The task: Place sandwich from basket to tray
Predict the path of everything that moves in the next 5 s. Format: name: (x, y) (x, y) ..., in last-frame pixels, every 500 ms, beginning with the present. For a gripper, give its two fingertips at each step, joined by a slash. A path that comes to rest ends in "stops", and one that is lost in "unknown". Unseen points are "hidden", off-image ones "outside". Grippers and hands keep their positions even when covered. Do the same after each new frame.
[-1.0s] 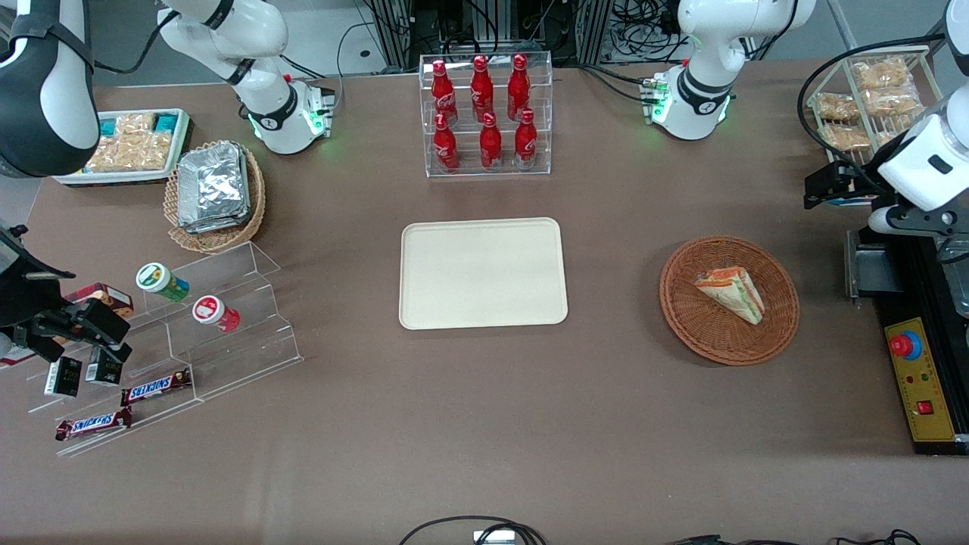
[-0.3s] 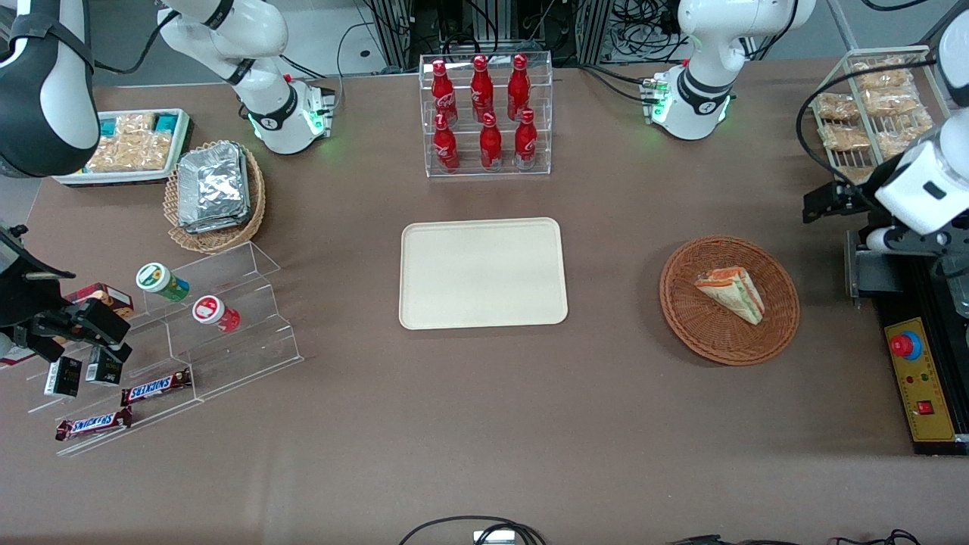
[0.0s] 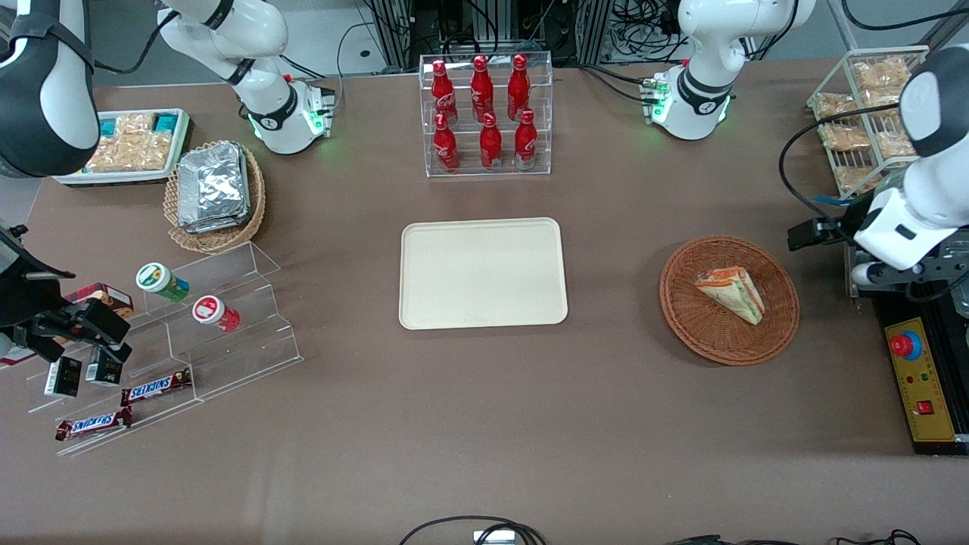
wrapped triangular sandwich: (733, 292) (733, 292) (733, 292) (733, 292) (733, 292) (737, 292) (737, 291) (679, 288) (617, 270) (577, 254) (553, 240)
gripper: (793, 246)/(847, 240) (766, 269)/(811, 254) (748, 279)/(785, 257) (728, 296)/(758, 270) (721, 297)/(749, 270) (727, 294)/(740, 280) (740, 288)/(747, 281) (667, 279)/(675, 274) (598, 250)/(606, 248) (566, 236)/(573, 235) (547, 222)/(554, 222)

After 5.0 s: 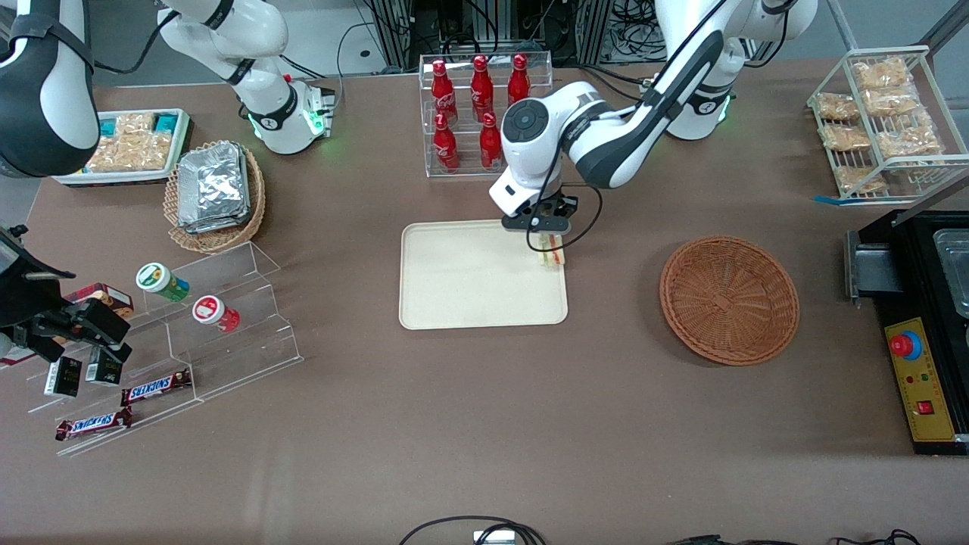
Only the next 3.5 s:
wrapped triangular sandwich: (551, 239) (530, 257) (524, 259) (524, 259) hidden (524, 259) stops
gripper: (545, 222)/(552, 222) (523, 243)/(534, 244) (517, 249)/(530, 250) (506, 248)/(543, 249) (526, 286)/(567, 275) (586, 322)/(628, 299) (637, 315)/(681, 289) (721, 272)/(775, 251)

